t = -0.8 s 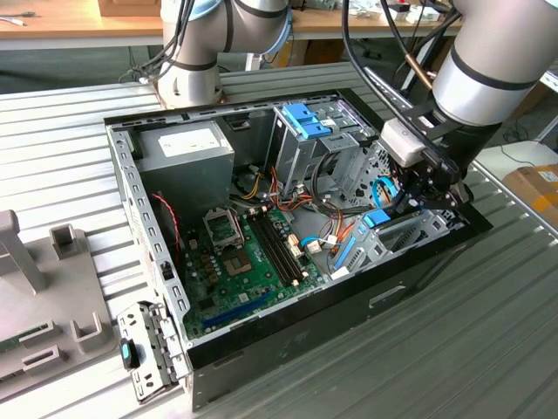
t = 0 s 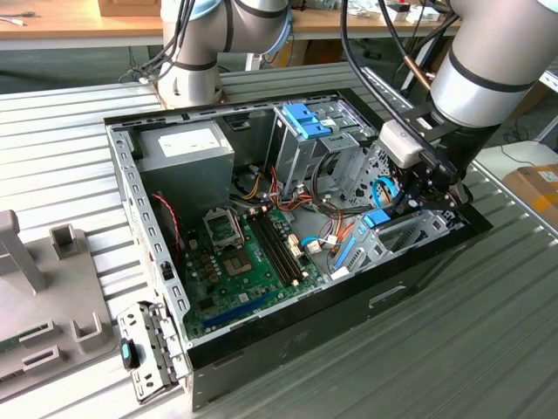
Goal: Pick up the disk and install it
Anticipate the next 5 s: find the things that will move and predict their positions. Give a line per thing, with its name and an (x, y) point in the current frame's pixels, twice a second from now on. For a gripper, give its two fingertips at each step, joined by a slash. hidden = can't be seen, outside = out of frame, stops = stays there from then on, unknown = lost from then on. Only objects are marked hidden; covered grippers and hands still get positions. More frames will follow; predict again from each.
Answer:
gripper: (401, 202)/(404, 205) (400, 201)/(405, 207) (400, 197)/(409, 207) (398, 188)/(406, 199) (397, 189)/(406, 200) (395, 186)/(403, 197) (396, 184)/(404, 195) (395, 187)/(403, 198) (395, 187)/(403, 198) (396, 186)/(404, 197) (399, 185)/(408, 196)

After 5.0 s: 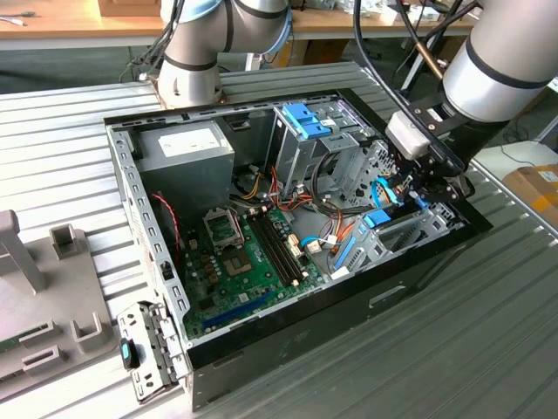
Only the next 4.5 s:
gripper: (399, 185)/(408, 196) (398, 189)/(406, 200) (396, 191)/(405, 202) (396, 192)/(404, 203) (403, 181)/(411, 192) (406, 175)/(415, 186) (405, 172)/(414, 183) (403, 171)/(412, 182) stops

